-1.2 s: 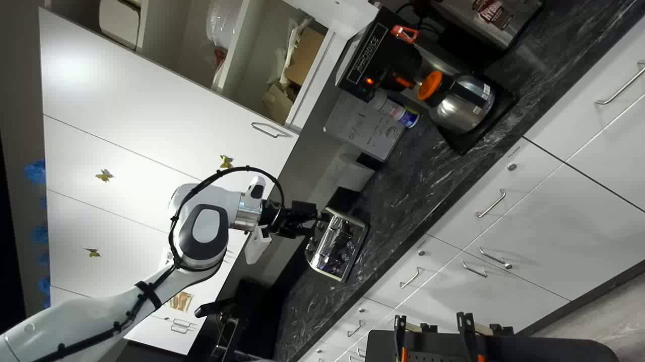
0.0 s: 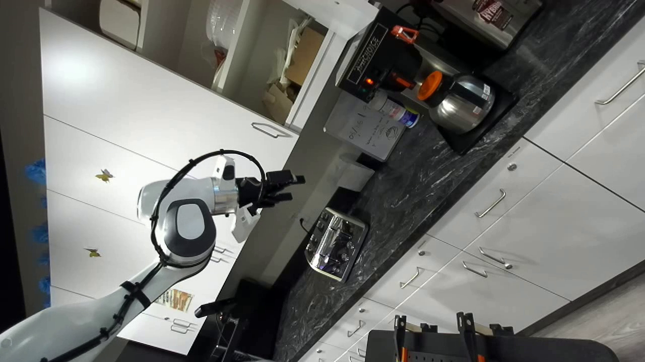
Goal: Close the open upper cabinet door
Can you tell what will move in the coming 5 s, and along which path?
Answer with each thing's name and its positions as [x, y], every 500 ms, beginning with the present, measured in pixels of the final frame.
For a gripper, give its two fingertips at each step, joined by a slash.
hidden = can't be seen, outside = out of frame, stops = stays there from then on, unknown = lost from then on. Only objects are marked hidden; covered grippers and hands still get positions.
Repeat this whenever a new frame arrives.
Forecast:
gripper: [303, 180]/[292, 196] [276, 141]/[266, 158] [273, 134]/[263, 151] [270, 103]/[259, 119] [269, 56]/[256, 68] [277, 35]/[262, 41] [265, 11]/[246, 10] outside outside outside outside

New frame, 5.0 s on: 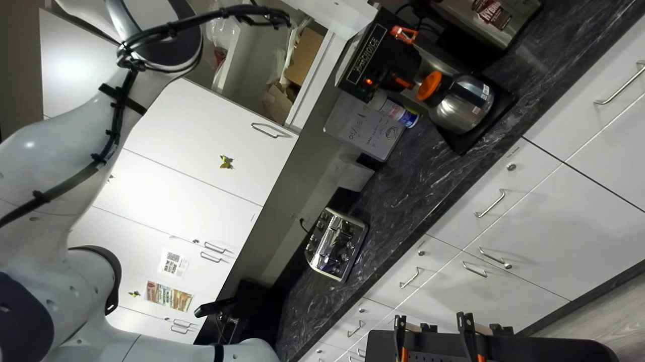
white cabinet door with green poster: [333, 10] [333, 10] [332, 10] [324, 11] [288, 19] [252, 28] [226, 36] [216, 40] stops
gripper: outside outside outside outside [282, 22]/[282, 21] [267, 73]/[267, 73] [253, 103]/[253, 103] [238, 107]/[238, 107] [237, 114]/[237, 114] [237, 118]/[237, 118] [234, 112]/[234, 112]

